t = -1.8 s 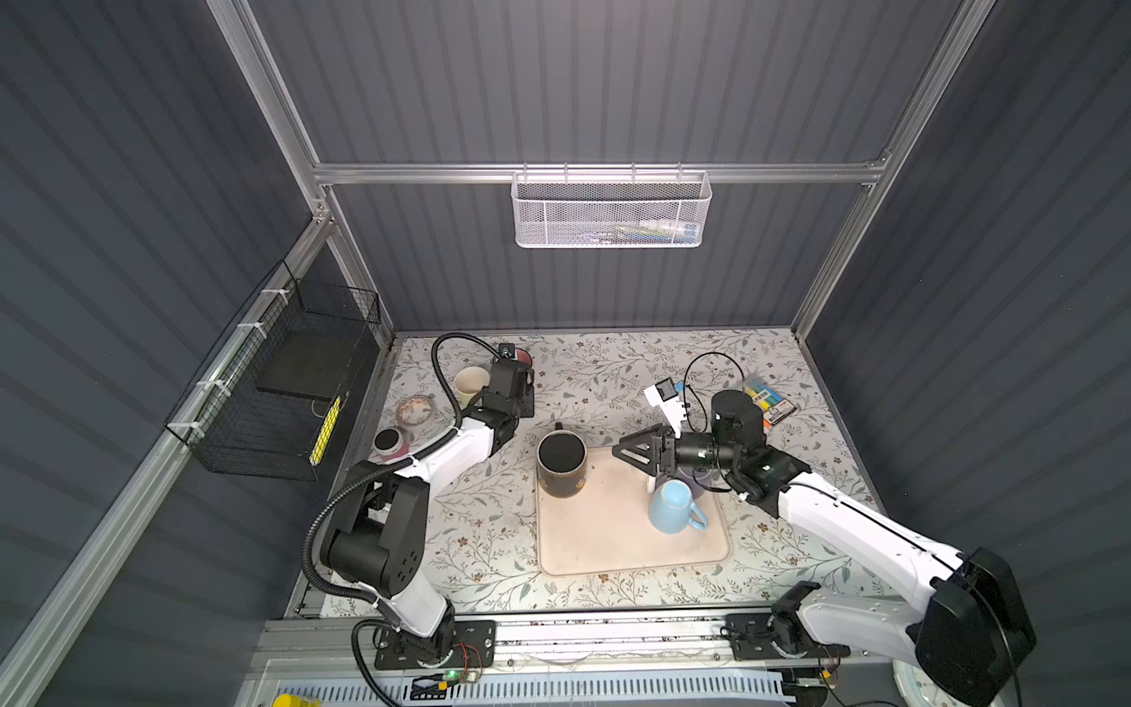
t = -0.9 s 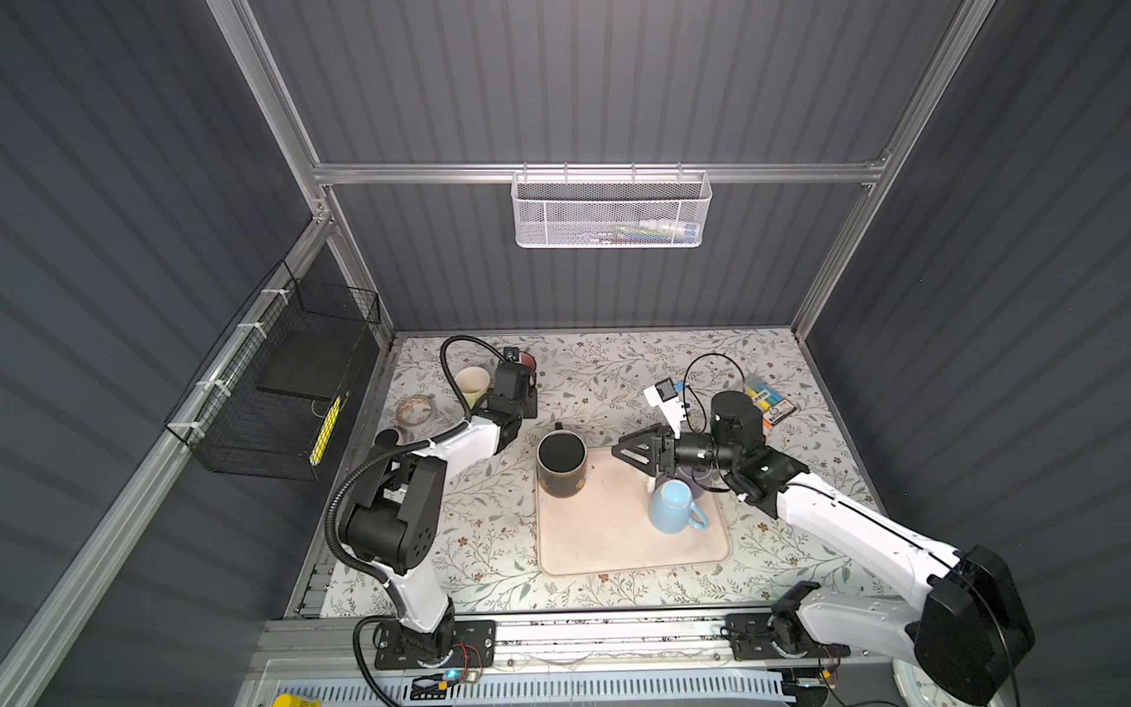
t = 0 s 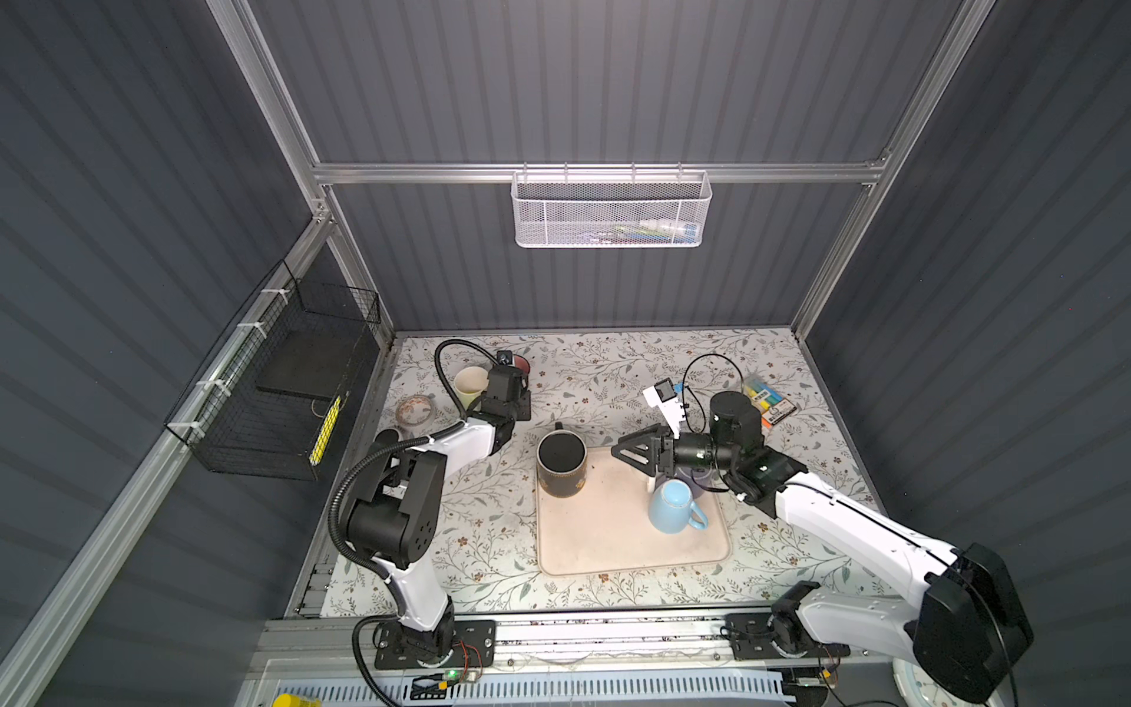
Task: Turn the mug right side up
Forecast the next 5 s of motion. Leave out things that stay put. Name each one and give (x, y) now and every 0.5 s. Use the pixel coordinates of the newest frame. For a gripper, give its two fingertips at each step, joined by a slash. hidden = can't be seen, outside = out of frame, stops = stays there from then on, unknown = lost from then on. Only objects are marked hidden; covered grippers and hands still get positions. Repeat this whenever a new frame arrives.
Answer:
robot's left gripper: (509, 394)/(516, 394) (508, 395)/(518, 395) (501, 390)/(521, 389) (479, 384)/(522, 378) (494, 398)/(538, 392) (499, 415)/(544, 412) (498, 424)/(543, 421) stops
robot's right gripper: (612, 451)/(618, 442) (612, 452)/(618, 443) (614, 455)/(622, 446) (624, 445)/(637, 439) (650, 465)/(668, 457) (669, 493)/(693, 490) (672, 501)/(698, 498) (661, 506)/(684, 503) (658, 511)/(680, 507) (662, 521)/(683, 515) (663, 521)/(678, 516)

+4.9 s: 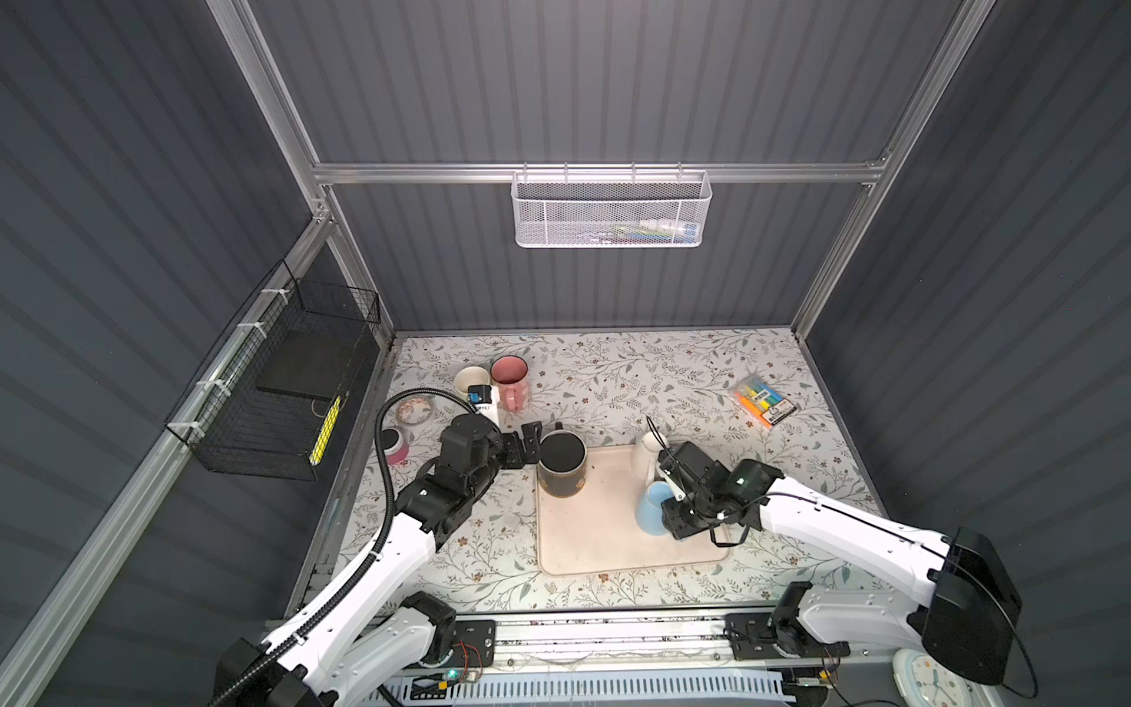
light blue mug: (659, 509) (657, 508) (656, 506) (654, 506) (647, 501) (634, 486) (631, 465) (642, 438) (645, 417) (642, 405) (634, 398)
robot's left gripper: (495, 427)/(540, 425) (495, 429)/(539, 427) (497, 430)/(541, 429) (496, 430)/(540, 428) (497, 429)/(541, 428) (502, 430)/(545, 429) (512, 425)/(553, 427) (532, 415)/(567, 425) (569, 427)/(591, 441) (591, 426)/(602, 442) (612, 414)/(615, 426)
robot's right gripper: (663, 520)/(678, 515) (663, 522)/(675, 517) (664, 520)/(672, 516) (664, 518)/(669, 516) (657, 516)/(662, 514) (646, 508)/(650, 505) (643, 489)/(646, 486) (651, 464)/(654, 461) (652, 445)/(655, 443) (649, 433)/(651, 430) (642, 427)/(644, 425)

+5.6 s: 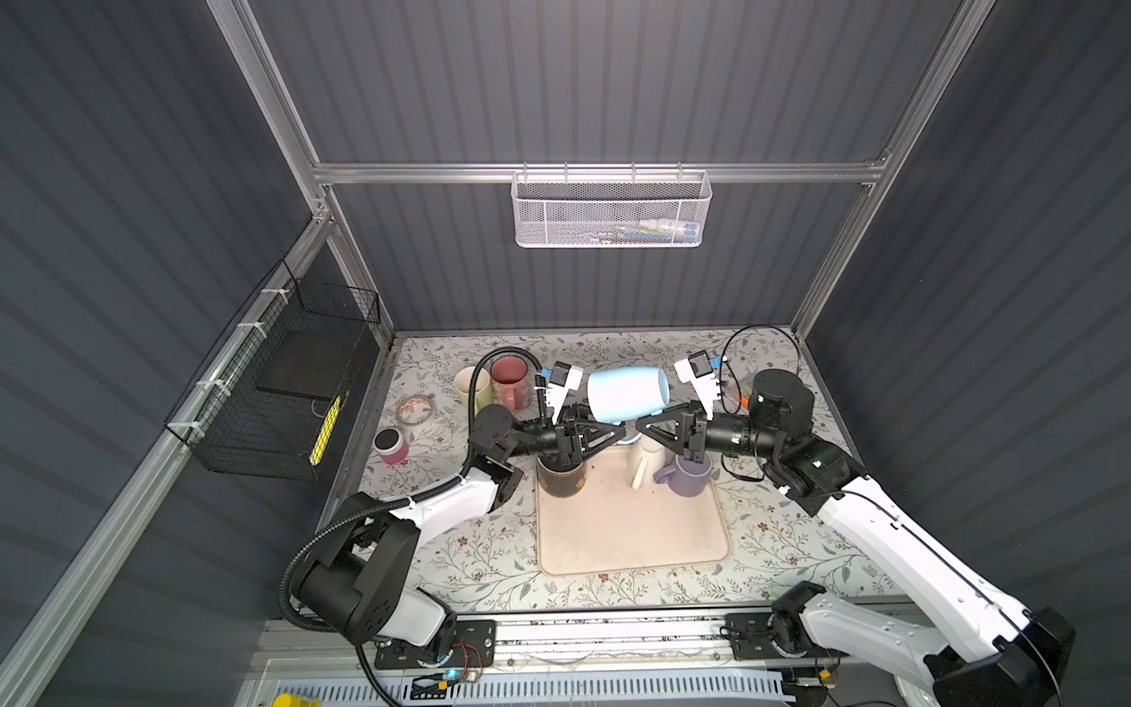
light blue mug: (627, 396) (626, 392) (627, 392) (631, 391) (631, 391) (636, 396) (624, 397) (608, 384) (596, 370) (586, 358) hidden
robot's left gripper: (625, 422)/(625, 433) (629, 424)/(629, 433) (631, 423)/(632, 432) (633, 426)/(633, 429) (632, 424)/(632, 427) (631, 430)/(633, 433) (619, 430)/(622, 433) (598, 417)/(603, 419) (586, 398)/(592, 400) (576, 392)/(582, 393) (556, 388)/(562, 389)
robot's right gripper: (637, 426)/(638, 424) (635, 424)/(636, 421) (635, 423)/(636, 421) (637, 420)/(638, 417) (636, 418)/(637, 415) (626, 432)/(631, 421) (628, 436)/(637, 424) (639, 428)/(656, 421) (645, 440)/(663, 433) (646, 448)/(664, 442) (646, 449)/(664, 444)

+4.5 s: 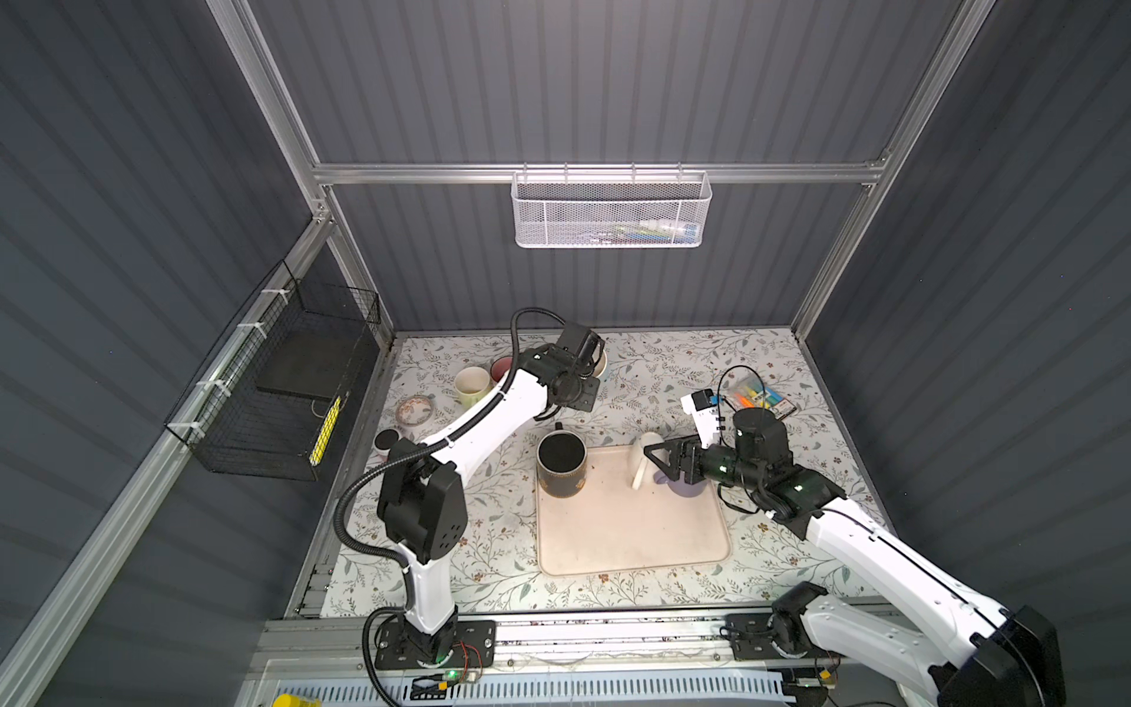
light blue mug: (585, 357) hidden hidden hidden hidden hidden hidden (546, 384) stops
robot's left gripper: (575, 392)/(581, 393) (554, 388)/(560, 389) (544, 393)/(550, 393) (542, 400)/(548, 400) (541, 402)/(546, 402) (540, 406)/(546, 406) (540, 403)/(549, 403) (537, 402)/(556, 403) (529, 384)/(559, 387) (505, 388)/(551, 392) (491, 420)/(538, 421)

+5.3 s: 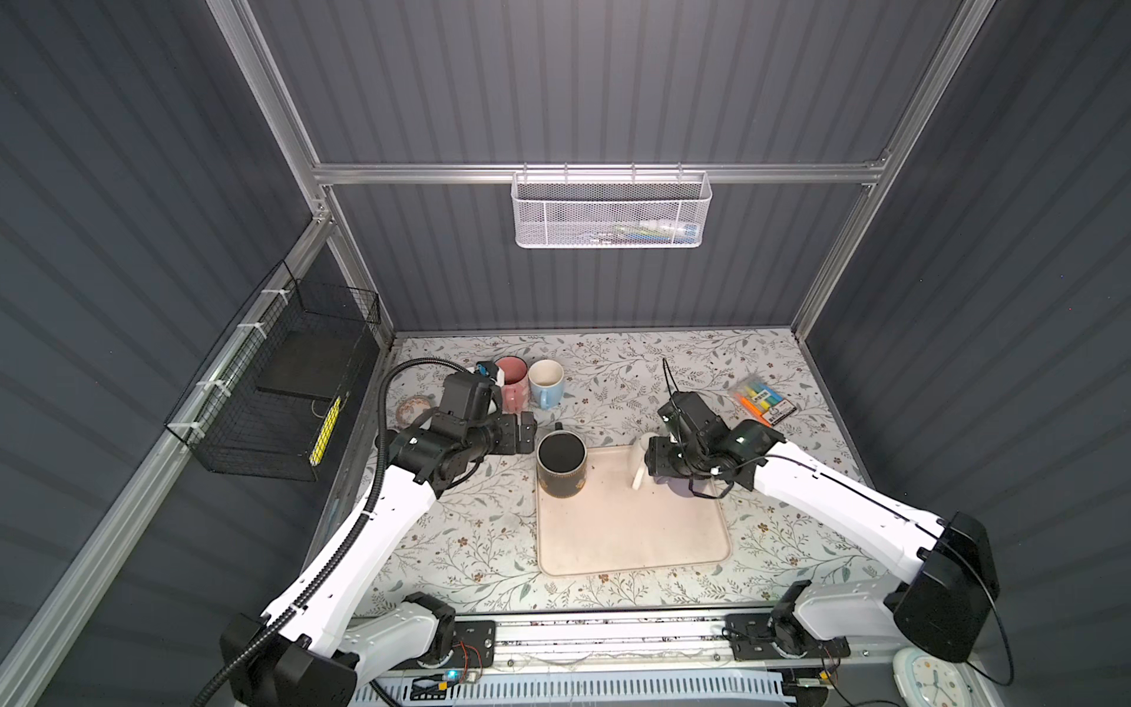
robot's right gripper: (646, 456)/(671, 458) (633, 459)/(656, 462) (627, 462)/(651, 465) (627, 467)/(647, 470) (632, 469)/(647, 470) (640, 470)/(650, 470) (641, 471)/(647, 471) (640, 480)/(645, 480) (631, 488)/(636, 488) (638, 489)/(656, 490) (631, 482)/(651, 482)

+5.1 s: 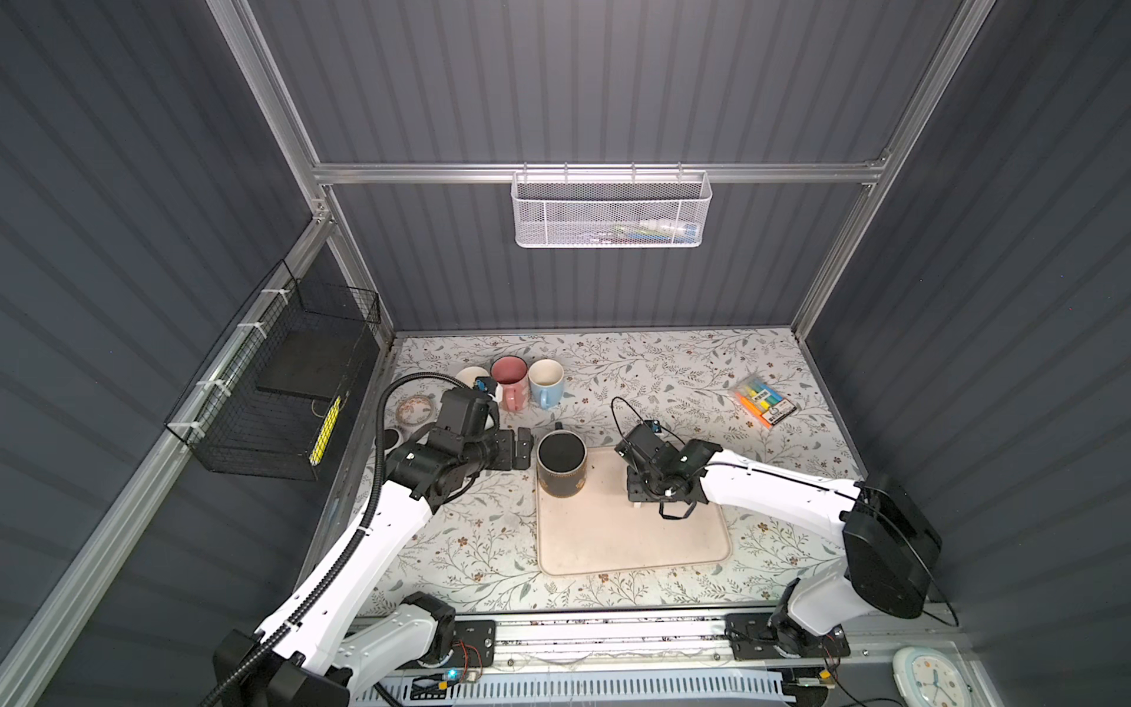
robot's left gripper: (485, 439)/(532, 442) (485, 440)/(532, 442) (485, 440)/(532, 442) (485, 440)/(532, 442) (485, 440)/(532, 442) (485, 442)/(532, 445) (485, 442)/(532, 445) (486, 443)/(533, 446) (490, 438)/(536, 441) (508, 444)/(549, 444) (523, 443)/(559, 443)

